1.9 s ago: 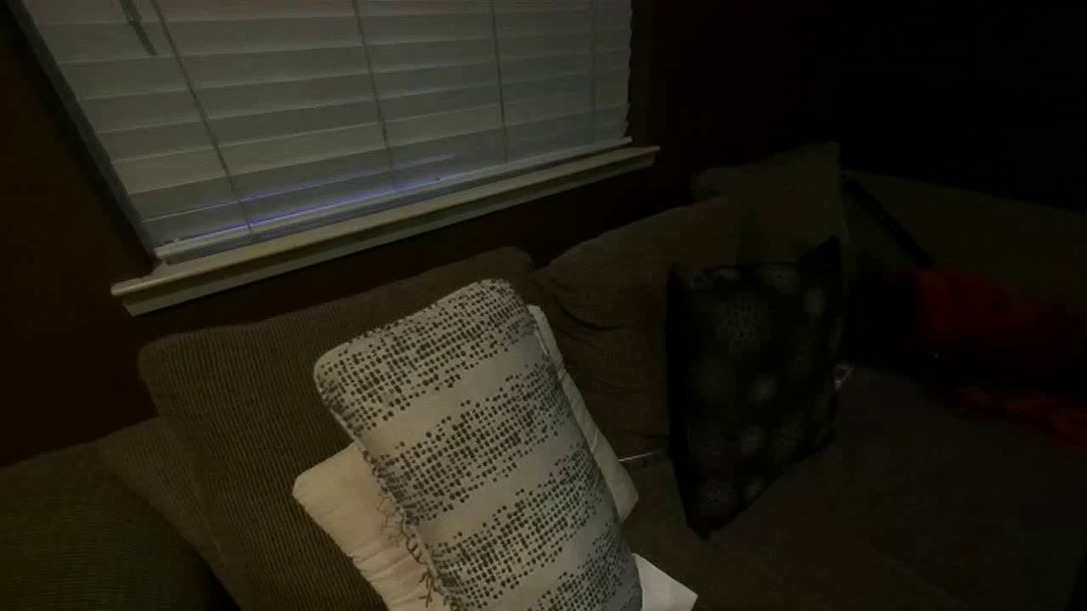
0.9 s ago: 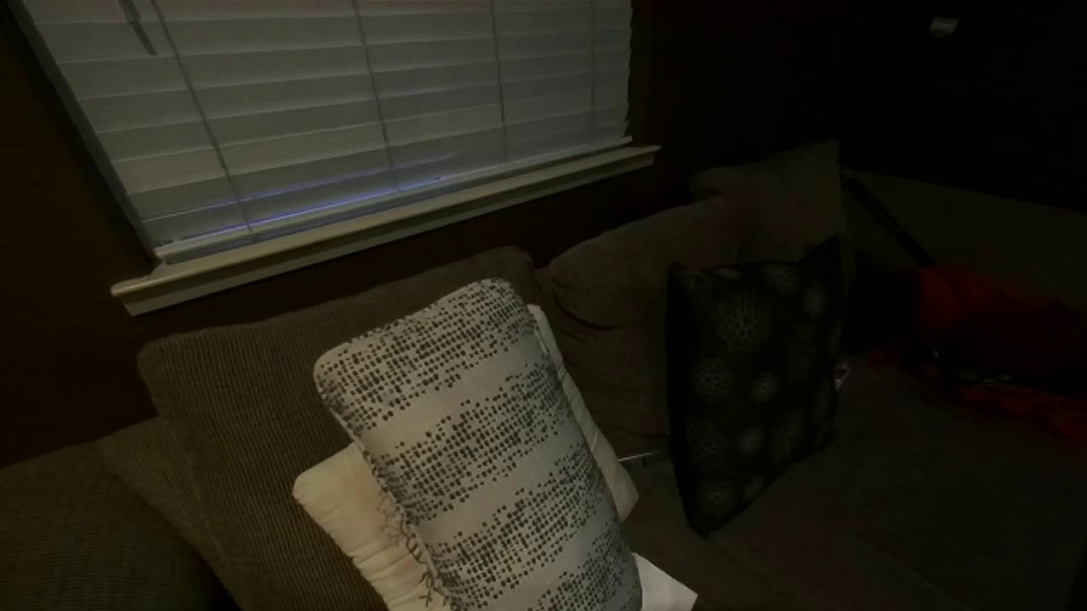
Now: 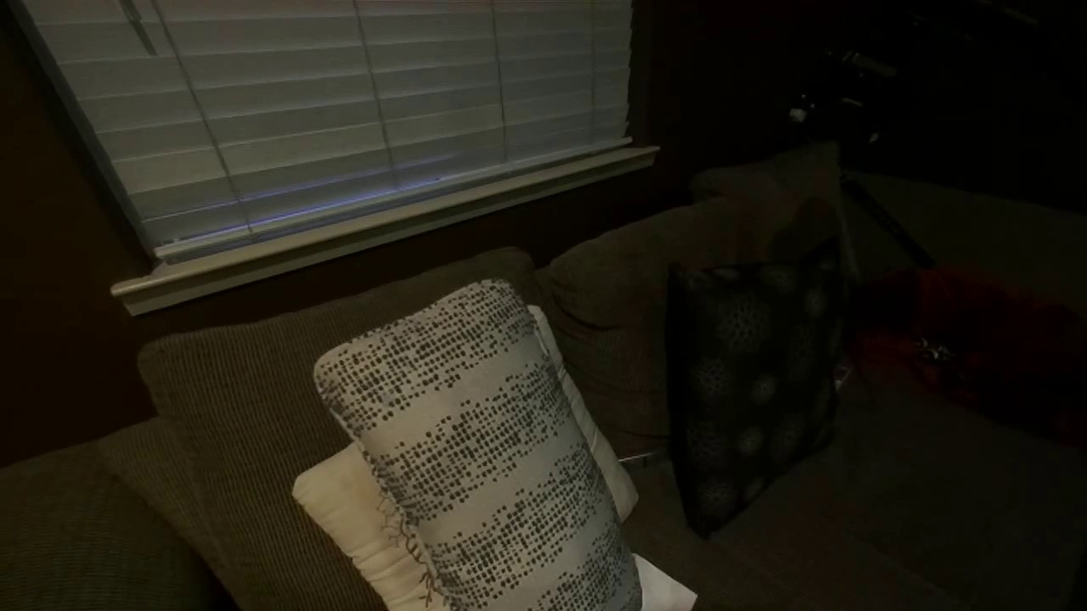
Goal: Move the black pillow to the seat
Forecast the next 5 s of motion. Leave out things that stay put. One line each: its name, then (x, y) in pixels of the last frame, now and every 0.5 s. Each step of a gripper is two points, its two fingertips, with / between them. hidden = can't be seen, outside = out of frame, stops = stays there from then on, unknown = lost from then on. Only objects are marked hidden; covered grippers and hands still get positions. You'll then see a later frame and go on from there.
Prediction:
robot gripper: (795, 166)/(856, 183) (779, 189)/(845, 196) (760, 215)/(823, 221) (741, 242)/(801, 247) (725, 273)/(788, 279) (715, 284)/(772, 295) (725, 288)/(752, 295) (739, 286)/(749, 290) (744, 279)/(754, 283) (754, 274)/(766, 278) (754, 260)/(766, 265)

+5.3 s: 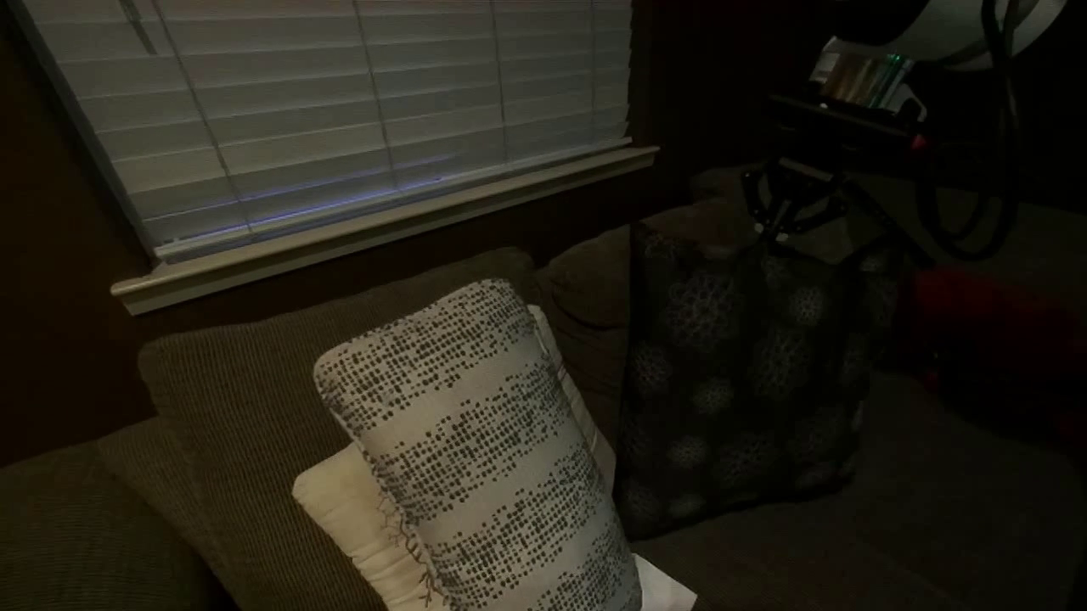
black patterned pillow: (752, 375) (776, 393) (800, 411) (823, 428) (841, 433) (855, 434) (866, 434) (875, 433) (876, 434) (846, 431) (810, 428)
robot gripper: (754, 253)/(766, 258) (777, 264)/(790, 269) (800, 275)/(814, 281) (826, 287)/(840, 292) (851, 291)/(864, 297) (870, 292)/(884, 298) (885, 293)/(898, 299) (897, 294)/(910, 300) (897, 295)/(910, 302) (883, 287)/(918, 302) (868, 277)/(927, 302)

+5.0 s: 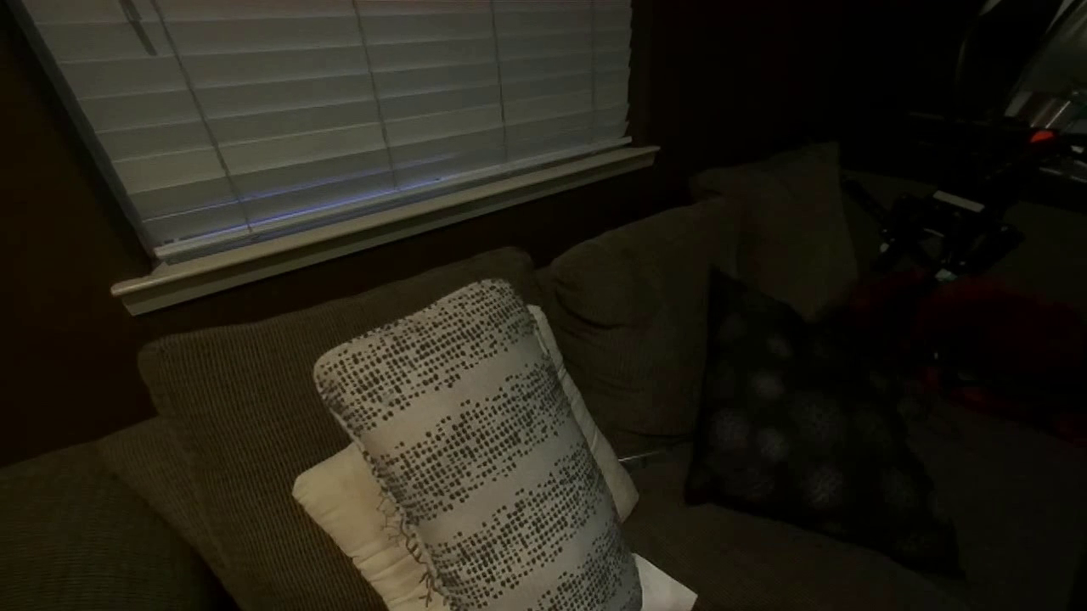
robot gripper: (868, 277)/(927, 302) (871, 266)/(947, 293) (877, 258)/(965, 286) (869, 267)/(962, 286) (827, 289)/(908, 299) (789, 313)/(860, 322) (768, 334)/(834, 342) (761, 346)/(825, 354) (754, 358)/(817, 365) (755, 362)/(799, 368) (761, 367)/(774, 370)

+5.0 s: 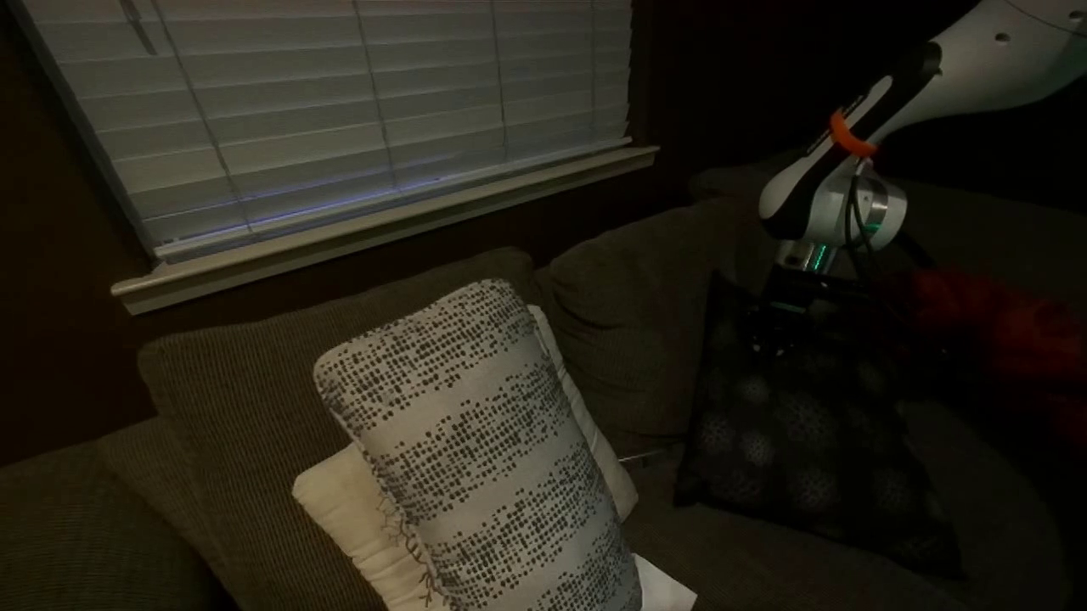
black patterned pillow: (802, 429) (805, 429) (807, 428) (814, 428) (823, 429) (825, 432) (822, 438) (819, 443) (791, 485) stops
robot gripper: (761, 367)/(774, 370) (771, 360)/(784, 364) (782, 354)/(794, 357) (806, 349)/(818, 352) (838, 345)/(850, 348) (844, 342)/(857, 345) (833, 342)/(849, 343) (821, 341)/(840, 341) (790, 332)/(834, 332) (790, 314)/(848, 315) (796, 327)/(861, 335)

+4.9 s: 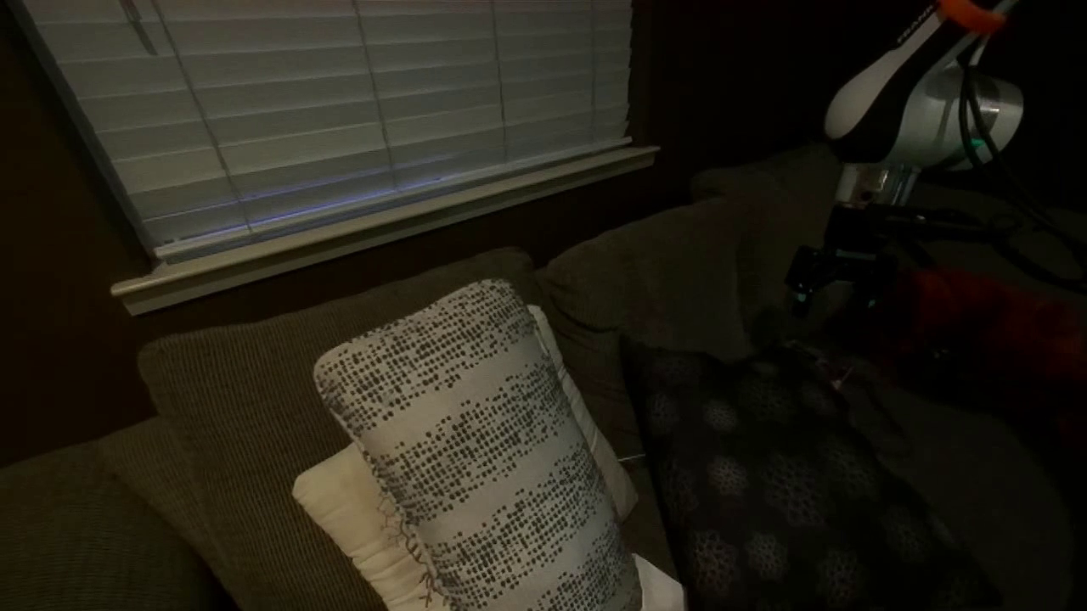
black patterned pillow: (791, 489) (791, 489) (791, 489) (791, 489) (791, 489) (793, 489) (799, 487) (807, 484) (841, 475) (856, 482) (858, 489)
robot gripper: (795, 322)/(859, 329) (798, 341)/(866, 351) (791, 352)/(859, 362) (782, 361)/(848, 371) (756, 360)/(813, 373) (772, 363)/(793, 369) (802, 363)/(816, 367) (834, 363)/(848, 365) (912, 370)/(926, 372) (939, 377)/(964, 379) (909, 328)/(977, 329)

